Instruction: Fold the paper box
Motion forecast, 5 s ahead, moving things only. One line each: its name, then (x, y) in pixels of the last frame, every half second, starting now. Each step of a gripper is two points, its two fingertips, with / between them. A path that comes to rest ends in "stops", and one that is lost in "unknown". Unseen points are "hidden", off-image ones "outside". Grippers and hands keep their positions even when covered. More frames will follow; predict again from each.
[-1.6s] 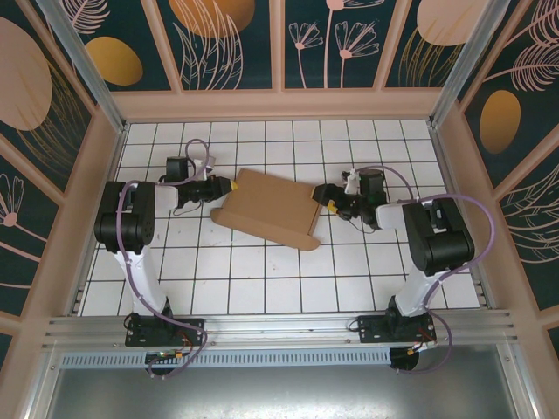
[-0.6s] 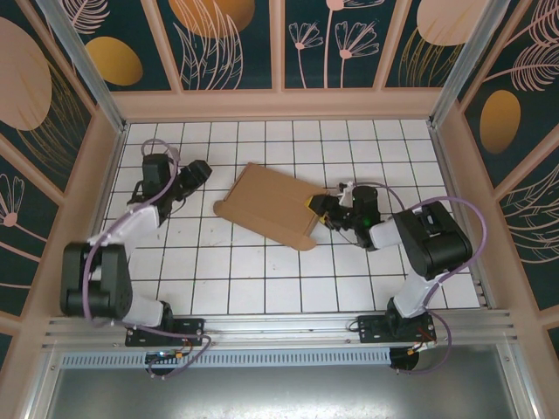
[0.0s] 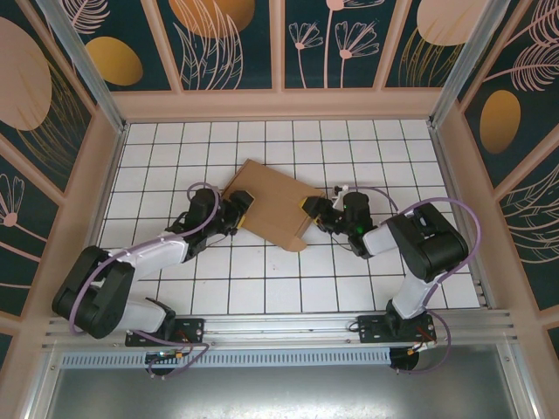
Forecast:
brown cardboard box: (270, 204) (270, 202) (269, 200) (267, 197) (262, 194) (261, 193) (261, 192) (261, 191) (260, 194) (260, 196) (266, 205)
robot's left gripper: (244, 215)/(252, 199) (249, 211)/(255, 198) (247, 203)/(256, 192) (248, 182)/(266, 198) (246, 190)/(250, 214) (251, 187)/(250, 209) (252, 184)/(251, 205) (248, 195)/(244, 216) (247, 197)/(243, 216) (245, 197)/(243, 209) (251, 193)/(251, 213)
robot's right gripper: (302, 204)/(307, 211) (301, 205)/(306, 214) (302, 202)/(306, 212) (308, 198)/(310, 209) (305, 197)/(306, 208) (305, 195)/(306, 206) (308, 193)/(307, 204) (307, 195)/(306, 206) (305, 198)/(304, 209) (308, 195)/(307, 211) (341, 177)/(347, 191)

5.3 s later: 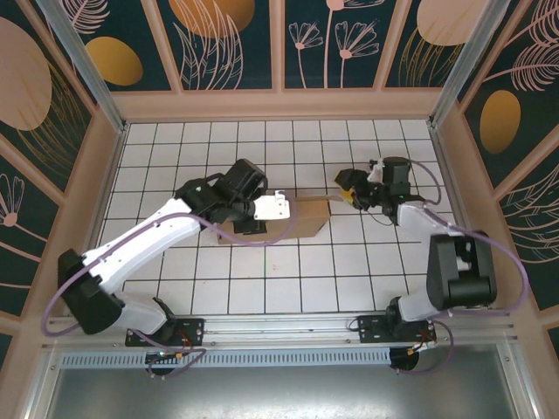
brown cardboard box: (274, 219) (287, 226) (289, 222) stops
robot's left gripper: (263, 203)/(265, 223) (274, 212)/(276, 230) (276, 206)/(279, 226) (277, 200)/(280, 225) (266, 178)/(280, 210) (246, 190)/(269, 197) (263, 197)/(264, 197) (257, 178)/(275, 177) (238, 155)/(262, 169) (208, 174)/(225, 194) (223, 185)/(232, 202)
robot's right gripper: (334, 179)/(341, 191) (338, 173)/(349, 183) (317, 165)/(317, 165) (304, 199)/(304, 199) (307, 196)/(307, 196) (306, 200)/(307, 200) (306, 200)/(306, 200) (308, 182)/(315, 182) (316, 172)/(325, 168) (317, 196)/(327, 178) (329, 199)/(338, 185)

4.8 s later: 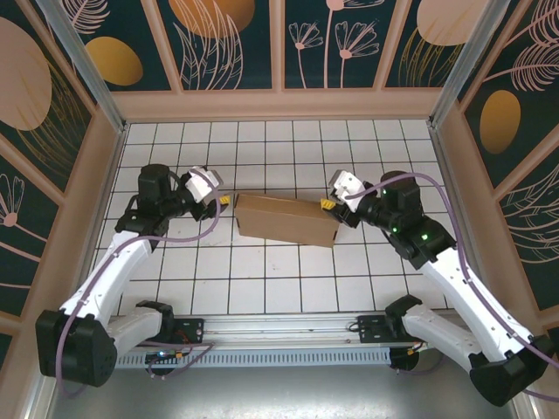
brown cardboard box: (287, 221) (286, 218) (285, 215) (284, 212) (283, 210) (284, 207) (284, 200) (283, 198) (284, 198) (284, 199) (284, 203)
robot's left gripper: (215, 177)/(228, 196) (227, 187)/(233, 198) (231, 186)/(231, 187) (230, 183)/(230, 184) (229, 181)/(229, 181) (229, 180)/(229, 180) (231, 180)/(231, 180) (232, 177)/(232, 177) (234, 179)/(234, 179) (233, 180)/(234, 180) (232, 185)/(232, 185)
robot's right gripper: (322, 200)/(331, 185) (333, 196)/(342, 186) (340, 196)/(349, 182) (340, 206)/(348, 191) (341, 213)/(345, 205) (343, 206)/(344, 204) (342, 193)/(342, 193) (336, 185)/(336, 185) (335, 180)/(335, 180) (335, 181)/(335, 181) (335, 186)/(335, 186)

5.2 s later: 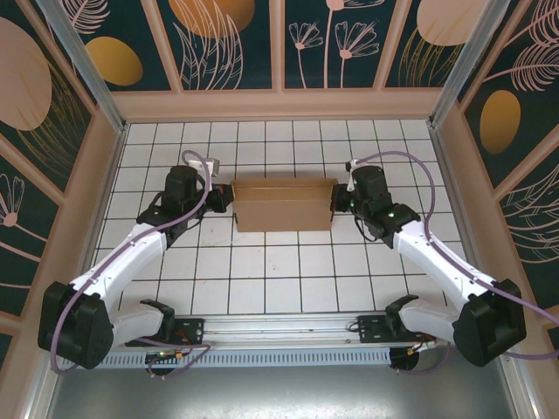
brown cardboard box: (284, 204) (284, 206) (286, 209) (286, 210) (286, 210) (286, 210) (285, 209) (284, 210) (283, 210) (281, 204) (277, 181)
robot's left gripper: (232, 189)/(232, 189) (234, 192)/(234, 192) (236, 195)/(236, 195) (236, 195)/(236, 195) (225, 203)/(244, 205) (224, 188)/(244, 187) (230, 196)/(242, 194) (231, 201)/(239, 198) (232, 201)/(236, 200) (228, 194)/(232, 192) (225, 162)/(228, 161)
robot's right gripper: (335, 190)/(335, 190) (336, 194)/(336, 194) (327, 192)/(341, 191) (333, 177)/(346, 178) (331, 189)/(340, 190) (332, 188)/(341, 190) (330, 191)/(339, 192) (328, 195)/(337, 196) (327, 195)/(335, 198) (325, 190)/(329, 192) (320, 154)/(325, 156)

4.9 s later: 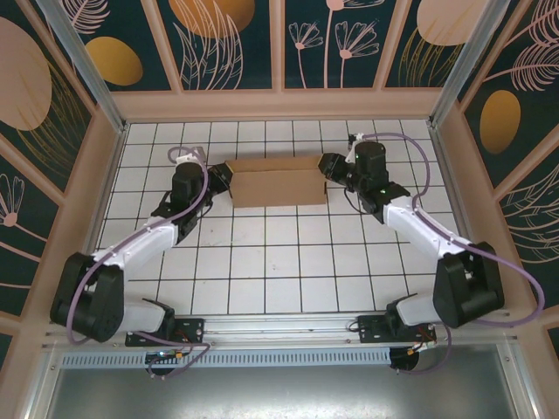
brown cardboard box: (278, 182) (275, 177) (276, 187) (277, 199) (278, 207) (279, 193) (282, 183) stops
robot's left gripper: (225, 169)/(228, 167) (227, 168)/(229, 167) (224, 191)/(230, 189) (219, 197)/(232, 193) (231, 202)/(240, 199) (236, 186)/(241, 184) (237, 182)/(244, 178) (234, 182)/(246, 177) (195, 147)/(221, 140) (150, 192)/(182, 186) (147, 200)/(178, 193)
robot's right gripper: (321, 160)/(326, 162) (319, 162)/(324, 162) (318, 191)/(326, 190) (327, 197)/(338, 198) (320, 202)/(329, 206) (320, 183)/(324, 185) (321, 176)/(327, 179) (321, 179)/(330, 184) (330, 154)/(355, 161) (355, 175)/(387, 174) (374, 200)/(404, 203)

